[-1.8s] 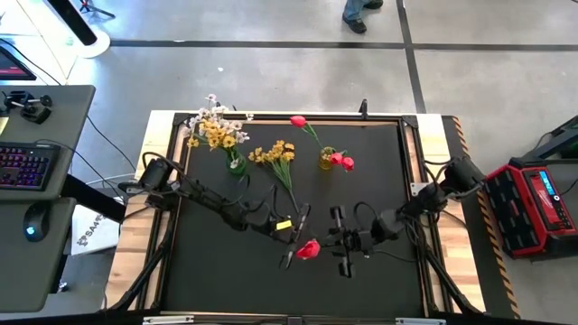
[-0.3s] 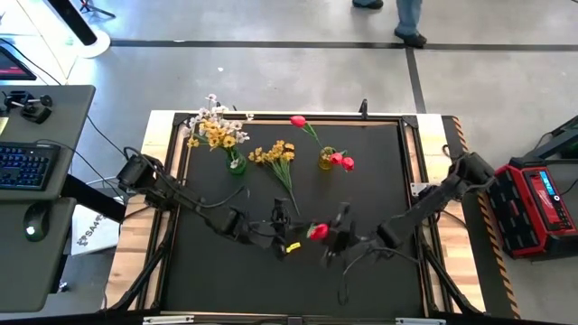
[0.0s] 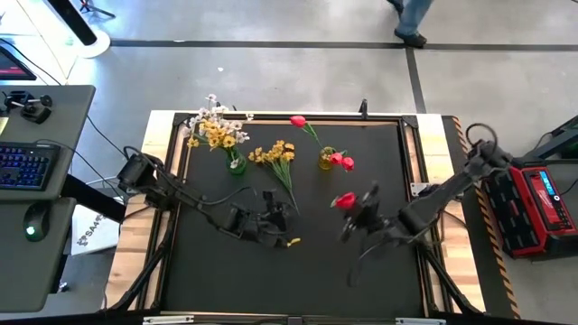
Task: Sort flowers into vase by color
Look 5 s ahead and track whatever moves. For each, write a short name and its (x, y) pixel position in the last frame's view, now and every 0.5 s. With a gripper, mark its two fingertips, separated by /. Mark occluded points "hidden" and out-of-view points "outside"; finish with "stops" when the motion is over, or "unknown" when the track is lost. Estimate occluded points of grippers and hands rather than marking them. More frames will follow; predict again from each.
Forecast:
red tulip: (339, 206) (352, 166) (352, 116) (347, 117) (347, 116) (336, 125) (332, 129) (331, 119) (331, 123) (321, 140) (310, 142)
red tulip: (309, 133) (309, 133) (309, 133) (309, 133) (309, 133) (309, 133) (309, 133) (311, 134) (310, 139) (310, 156) (311, 148)
red tulip: (332, 157) (332, 157) (332, 157) (332, 157) (332, 157) (331, 158) (331, 158) (333, 157) (334, 163) (335, 173) (335, 161)
red tulip: (341, 160) (341, 160) (341, 160) (341, 160) (341, 160) (341, 160) (341, 160) (340, 162) (338, 176) (334, 183) (333, 170)
left gripper: (291, 206)/(291, 237) (289, 204)/(289, 236) (289, 204)/(289, 237) (289, 204)/(289, 237) (289, 204)/(289, 237) (289, 204)/(289, 237) (287, 204)/(288, 237) (279, 202)/(286, 233) (286, 185)/(294, 213) (289, 185)/(295, 212) (291, 185)/(298, 214)
right gripper: (336, 207)/(335, 211) (348, 167)/(346, 172) (346, 120)/(344, 125) (342, 120)/(340, 124) (342, 119)/(340, 124) (331, 122)/(329, 125) (334, 122)/(331, 129) (353, 125)/(346, 141) (354, 176)/(346, 190) (349, 185)/(342, 198) (350, 167)/(342, 179)

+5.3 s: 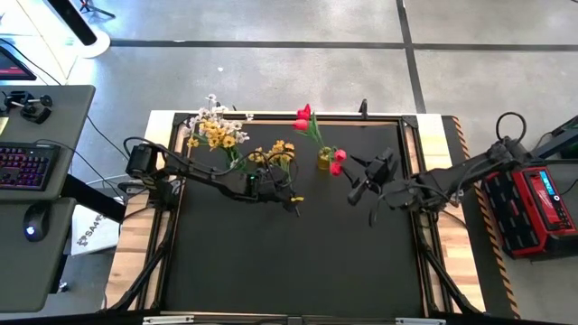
yellow flower bunch: (277, 166) (277, 166) (277, 166) (283, 165) (289, 164) (294, 162) (281, 183) (269, 198) (265, 197) (265, 197) (270, 189)
left gripper: (291, 186)/(299, 215) (291, 191)/(298, 214) (291, 197)/(297, 214) (293, 196)/(298, 209) (296, 194)/(299, 204) (298, 193)/(300, 199) (277, 205)/(280, 209) (259, 213)/(262, 217) (250, 211)/(253, 216) (247, 212)/(250, 217) (245, 204)/(248, 209)
right gripper: (350, 155)/(341, 168) (359, 160)/(350, 176) (369, 165)/(359, 184) (366, 171)/(356, 189) (363, 177)/(353, 194) (360, 183)/(350, 200) stops

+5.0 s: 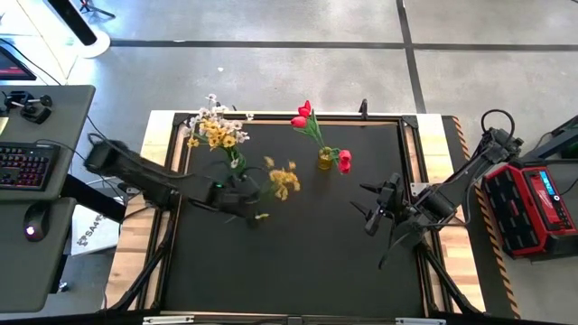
yellow flower bunch: (270, 189) (248, 177) (237, 173) (226, 169) (225, 162) (221, 151) (216, 139) (217, 141) (221, 143) (224, 146) (224, 148)
white flower bunch: (219, 128) (219, 128) (219, 128) (219, 128) (221, 128) (223, 126) (225, 128) (228, 130) (229, 129) stops
left gripper: (245, 204)/(248, 209) (232, 183)/(234, 188) (225, 177)/(227, 181) (217, 171)/(220, 175) (217, 165)/(219, 169) (217, 159)/(221, 162) (218, 151)/(221, 155) (222, 153)/(226, 157) (225, 156)/(229, 159) stops
right gripper: (359, 185)/(350, 200) (355, 190)/(346, 206) (353, 189)/(343, 205) (351, 189)/(341, 204) stops

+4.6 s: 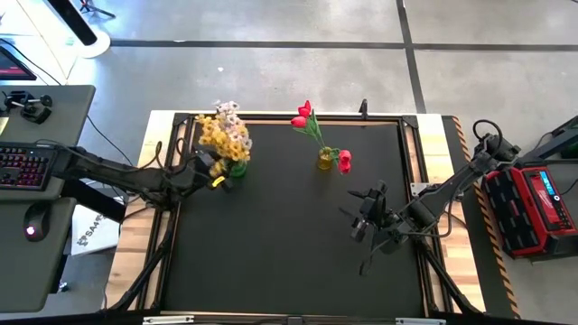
left gripper: (228, 159)/(231, 162) (227, 158)/(230, 162) (226, 156)/(229, 161) (223, 150)/(231, 162) (218, 139)/(231, 161) (207, 138)/(219, 163) (202, 166)/(219, 185) (217, 187)/(228, 204) (201, 179)/(211, 208) (195, 193)/(207, 219) (221, 183)/(228, 191)

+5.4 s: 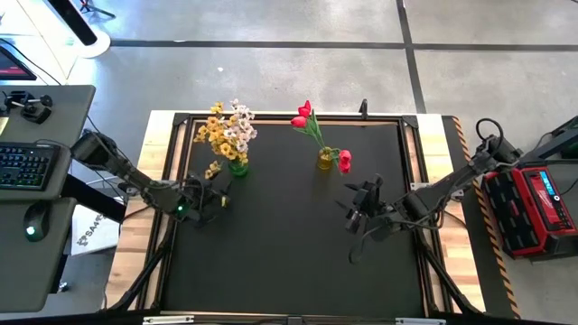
yellow flower bunch: (225, 153) (225, 153) (226, 148) (224, 143) (221, 137) (216, 136) (212, 135) (207, 135) stops
green glass vase: (238, 166) (238, 166) (238, 166) (233, 162) (228, 159) (225, 157) (221, 155) (218, 153) stops
white flower bunch: (238, 130) (238, 130) (241, 128) (238, 123) (236, 117) (229, 116) (222, 114) (215, 112) (211, 107) stops
yellow flower bunch: (219, 134) (219, 134) (221, 132) (219, 127) (216, 122) (210, 121) (203, 121) (197, 120) stops
left gripper: (215, 175)/(232, 181) (223, 161)/(243, 178) (228, 158)/(245, 169) (225, 154)/(240, 164) (222, 151)/(236, 159) (219, 149)/(232, 157) (215, 147)/(229, 155) (211, 145)/(225, 153) (206, 144)/(225, 159) (215, 166)/(229, 182) (225, 187)/(233, 205)
right gripper: (345, 185)/(335, 200) (343, 184)/(333, 200) (343, 184)/(333, 200) (342, 186)/(333, 202) (340, 187)/(332, 204) (340, 187)/(332, 204) (340, 187)/(332, 204) (340, 187)/(331, 204) (340, 187)/(331, 204) (338, 183)/(330, 200) (335, 178)/(329, 196)

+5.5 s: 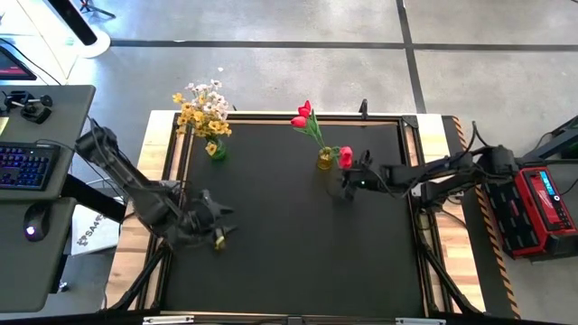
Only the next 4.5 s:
red tulip: (314, 127) (315, 125) (314, 126) (314, 126) (315, 124) (327, 127) (343, 138) (360, 156) (367, 166) (375, 167)
amber glass vase: (325, 159) (325, 159) (325, 159) (325, 159) (326, 158) (339, 164) (351, 178) (362, 197) (366, 205) (368, 206)
red tulip: (310, 134) (311, 130) (310, 132) (310, 133) (311, 131) (319, 138) (332, 150) (348, 165) (356, 175) (363, 178)
red tulip: (340, 153) (336, 137) (346, 146) (341, 145) (342, 144) (351, 152) (364, 168) (380, 188) (386, 200) (387, 204)
red tulip: (339, 158) (338, 144) (351, 149) (347, 147) (348, 146) (357, 154) (371, 170) (387, 191) (393, 204) (391, 210)
left gripper: (234, 209)/(237, 227) (246, 204)/(250, 224) (248, 206)/(252, 225) (251, 207)/(254, 226) (253, 207)/(256, 227) (254, 207)/(257, 226) (254, 206)/(258, 225) stops
right gripper: (332, 174)/(328, 191) (335, 153)/(329, 173) (338, 150)/(330, 168) (331, 151)/(323, 165) (329, 153)/(322, 164) (341, 159)/(334, 169) (353, 173)/(347, 183) (363, 190)/(357, 200) (367, 197)/(362, 207) (372, 195)/(363, 211)

